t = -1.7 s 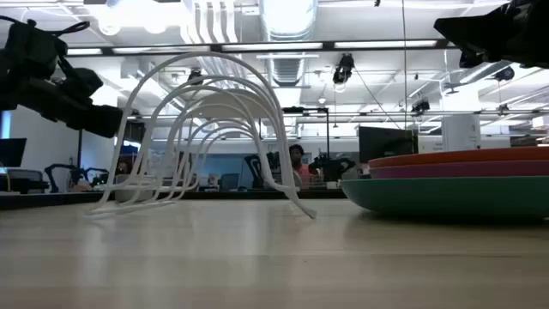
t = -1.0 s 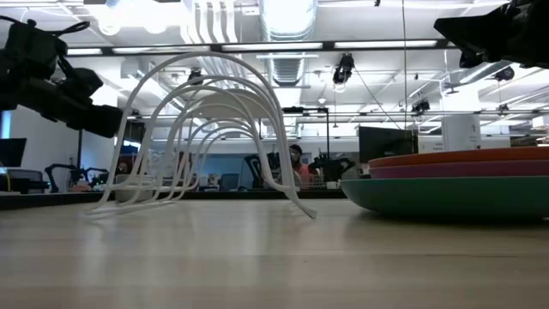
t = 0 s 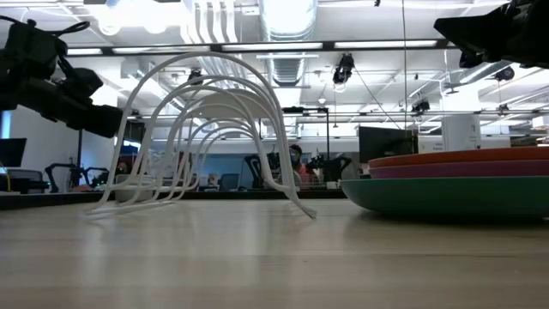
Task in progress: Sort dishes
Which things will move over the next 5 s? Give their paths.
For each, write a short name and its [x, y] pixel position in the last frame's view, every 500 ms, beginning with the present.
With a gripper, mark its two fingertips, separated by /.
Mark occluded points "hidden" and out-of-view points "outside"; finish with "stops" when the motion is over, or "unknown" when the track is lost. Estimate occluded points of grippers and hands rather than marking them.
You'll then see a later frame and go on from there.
robot's left gripper: [113, 130]/[113, 130] [113, 130]/[113, 130] [113, 130]/[113, 130] [113, 130]/[113, 130] [113, 130]/[113, 130] [138, 75]/[138, 75] [155, 9]/[155, 9] outside outside outside outside
robot's right gripper: [435, 24]/[435, 24] [435, 24]/[435, 24] [435, 24]/[435, 24] [435, 24]/[435, 24] [435, 24]/[435, 24] [431, 30]/[431, 30] [435, 25]/[435, 25] [426, 19]/[426, 19] [398, 13]/[398, 13] [395, 34]/[395, 34] [395, 33]/[395, 33]

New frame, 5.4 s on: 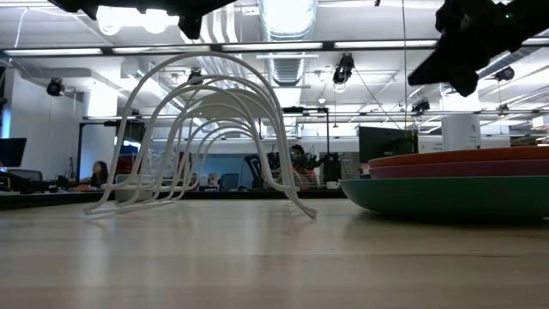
orange plate: [477, 164] [477, 164] [477, 164] [477, 164] [477, 164] [477, 164] [477, 164] [469, 155] [451, 132] [411, 83] [350, 38]
robot's left gripper: outside [240, 9]/[240, 9] [226, 26]/[226, 26] [204, 56]/[204, 56] [199, 62]/[199, 62] [199, 62]/[199, 62] [199, 62]/[199, 62] [199, 62]/[199, 62] [198, 62]/[198, 62] [195, 59]/[195, 59] [186, 50]/[186, 50]
robot's right gripper: [412, 82]/[412, 85] [439, 115]/[436, 121] [448, 153]/[444, 154] [443, 153]/[440, 154] [449, 160]/[447, 160] [451, 167]/[449, 167] [449, 166]/[449, 166] [438, 149]/[438, 149] [431, 119]/[431, 119] [405, 64]/[405, 64] [377, 22]/[377, 22]

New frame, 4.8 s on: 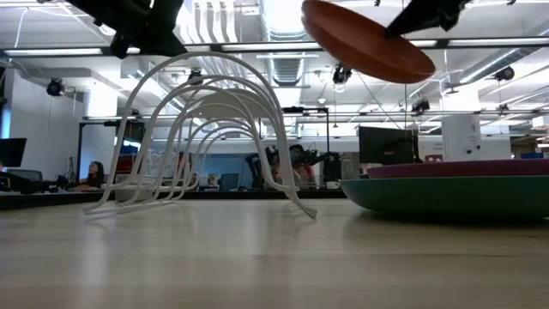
orange plate: [367, 42] [326, 34] [300, 40] [284, 58] [255, 71] [240, 81] [234, 93] [238, 102] [240, 106] [231, 96] [237, 97]
robot's left gripper: [188, 56]/[188, 56] [185, 43]/[185, 43] [183, 39]/[183, 39] [182, 36]/[182, 36] stops
robot's right gripper: [384, 32]/[384, 32] [367, 17]/[367, 17] [351, 30]/[351, 30] [347, 48]/[347, 48] [310, 45]/[310, 45] [293, 48]/[293, 48] [296, 60]/[296, 60] [299, 66]/[299, 66] [302, 72]/[302, 72] stops

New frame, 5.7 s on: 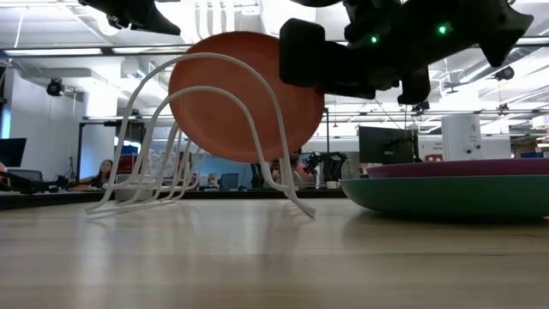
orange plate: [246, 97] [252, 110] [254, 120] [245, 122] [240, 126] [237, 136] [233, 141] [228, 145] stops
robot's right gripper: [320, 89]/[320, 89] [324, 98]/[324, 98] [325, 100]/[325, 100] [318, 106]/[318, 106] [313, 111]/[314, 111] [307, 110]/[316, 111] [299, 104]/[317, 107] [296, 103]/[319, 107] [292, 97]/[320, 103] [293, 75]/[320, 85] [311, 68]/[319, 73]

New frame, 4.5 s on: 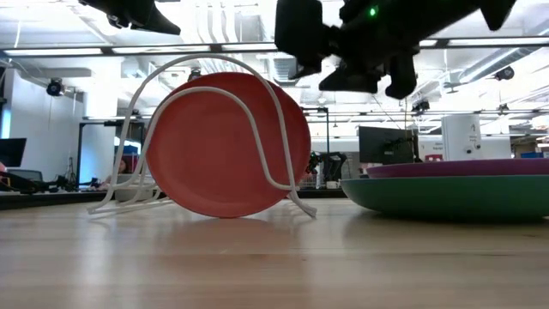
orange plate: [228, 145] [228, 145] [228, 145] [228, 145] [228, 145] [228, 145] [228, 145] [224, 145] [219, 144] [216, 145] [213, 146]
robot's right gripper: [293, 75]/[320, 85] [311, 68]/[319, 73] [325, 115]/[325, 115] [321, 136]/[321, 136] [314, 136]/[314, 136] [310, 130]/[310, 130] [311, 125]/[311, 125] [302, 120]/[302, 120] [296, 117]/[296, 117] [291, 121]/[291, 121] [286, 116]/[286, 116]

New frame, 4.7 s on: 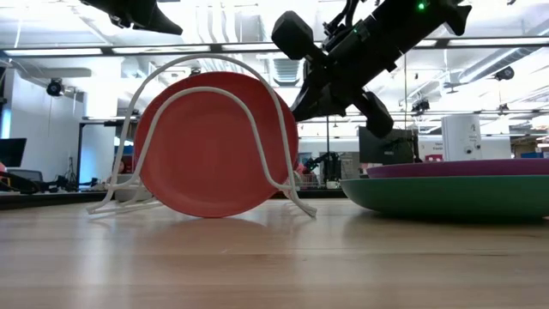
robot's left gripper: [183, 32]/[183, 32] [183, 32]/[183, 32] [182, 34]/[182, 34] [180, 51]/[180, 51] [194, 18]/[194, 18] outside outside stops
robot's right gripper: [289, 119]/[289, 119] [286, 116]/[286, 116] [335, 110]/[335, 110] [390, 87]/[390, 87] [429, 91]/[429, 91] [458, 117]/[458, 117] [438, 124]/[438, 124] [437, 130]/[437, 130] [428, 144]/[422, 146] [428, 156]/[423, 157] [425, 160]/[420, 161]

